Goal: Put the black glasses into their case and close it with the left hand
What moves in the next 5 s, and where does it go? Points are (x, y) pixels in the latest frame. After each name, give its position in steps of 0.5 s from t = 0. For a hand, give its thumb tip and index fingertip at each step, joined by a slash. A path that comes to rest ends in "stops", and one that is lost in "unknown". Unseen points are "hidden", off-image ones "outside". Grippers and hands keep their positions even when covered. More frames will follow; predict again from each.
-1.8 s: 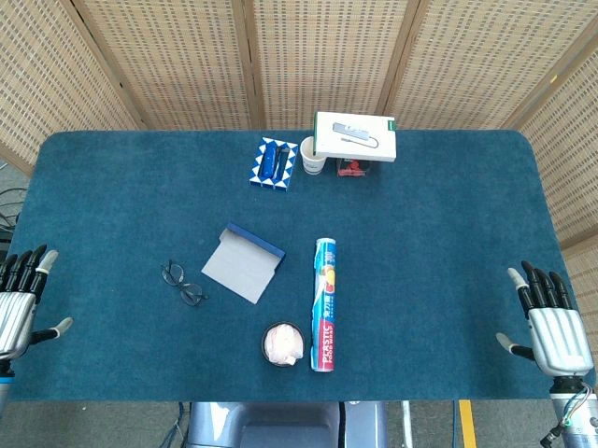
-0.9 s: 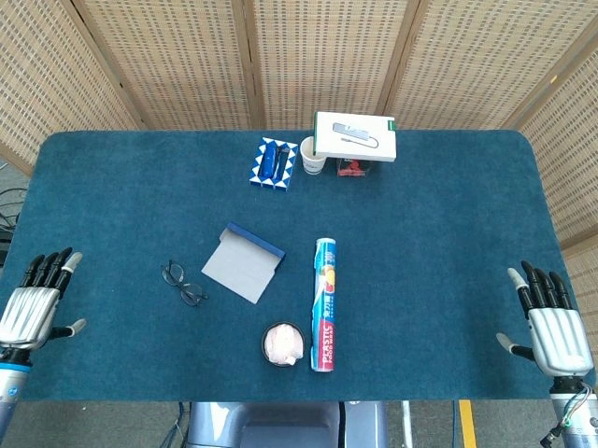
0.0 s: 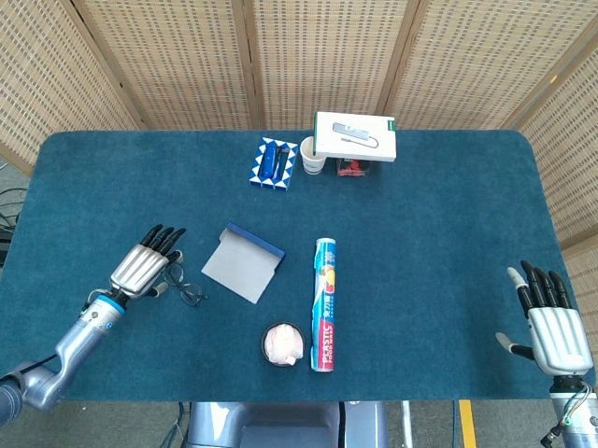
black glasses: (184, 284) (184, 284) (184, 284) (189, 283) (221, 274) (236, 267) (245, 262) stops
left robot hand: (166, 285)/(179, 255) (175, 287)/(186, 267) (179, 287)/(188, 273) (187, 283)/(195, 268) (216, 270)/(223, 256) (232, 262)/(241, 247) (240, 258)/(250, 242) (240, 261)/(253, 238) (234, 266)/(248, 238) (235, 264)/(257, 227) (238, 262)/(267, 217)

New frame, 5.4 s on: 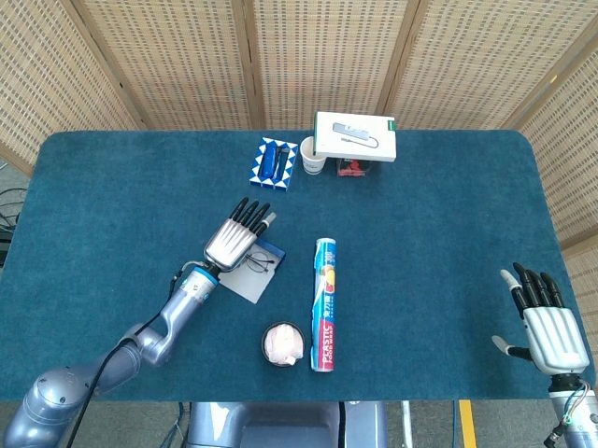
black glasses: (251, 259) (254, 253) (254, 253) (254, 253) (254, 253) (254, 253) (257, 249) (260, 246) (263, 242) stops
blue folding glasses case: (243, 262) (243, 262) (243, 262) (243, 262) (243, 262) (243, 262) (246, 259) (249, 254) (257, 247) (263, 242) (263, 243)
left robot hand: (244, 259)/(275, 215) (250, 254)/(279, 211) (236, 261)/(266, 219) (218, 287)/(230, 262) (219, 289)/(230, 266) (222, 287)/(232, 264) (225, 283)/(235, 263) (225, 275)/(235, 259) (231, 265)/(240, 250) (239, 257)/(250, 240) (242, 256)/(250, 240)

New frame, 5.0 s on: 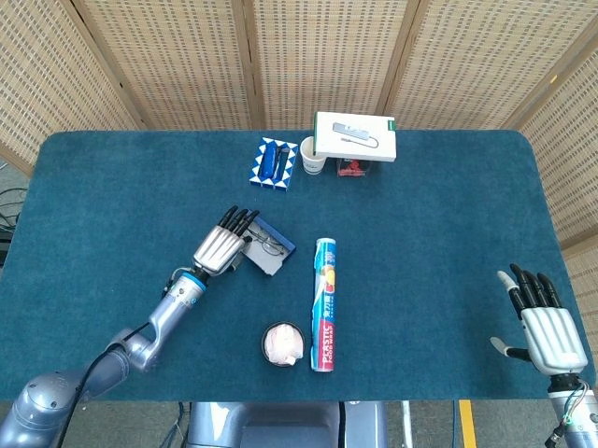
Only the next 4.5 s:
black glasses: (264, 241) (234, 257) (193, 279) hidden hidden hidden hidden hidden hidden hidden
blue folding glasses case: (263, 243) (233, 256) (193, 278) (202, 281) stops
left robot hand: (242, 256)/(250, 240) (212, 264)/(220, 249) (172, 286)/(182, 270) (190, 281)/(202, 264) (196, 273)/(214, 244) (191, 280)/(217, 237) (186, 293)/(218, 243) (192, 294)/(220, 253) (191, 284)/(211, 245) (177, 272)/(197, 215)

